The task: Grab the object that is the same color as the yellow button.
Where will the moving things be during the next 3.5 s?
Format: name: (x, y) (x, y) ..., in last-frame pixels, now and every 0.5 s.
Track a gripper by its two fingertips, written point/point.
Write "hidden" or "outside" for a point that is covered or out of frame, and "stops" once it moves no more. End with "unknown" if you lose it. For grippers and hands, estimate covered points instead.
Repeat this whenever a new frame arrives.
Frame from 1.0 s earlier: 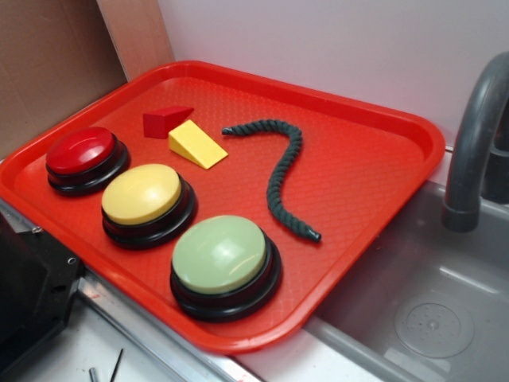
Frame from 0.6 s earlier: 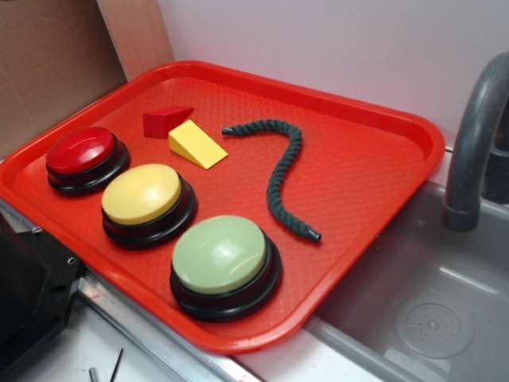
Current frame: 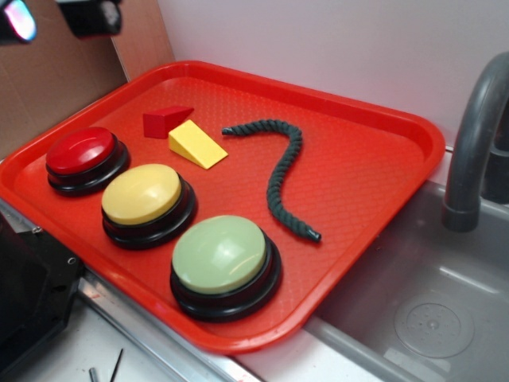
yellow wedge block: (196, 145) (196, 145) (196, 145) (200, 143) (207, 139) (194, 122) (161, 53) (95, 0)
robot's right gripper: (31, 40)/(101, 34) (110, 91)/(173, 67) (148, 131)/(198, 108) (172, 153)/(219, 132) (185, 151)/(220, 134) (180, 129)/(223, 116) (163, 61)/(209, 57) outside

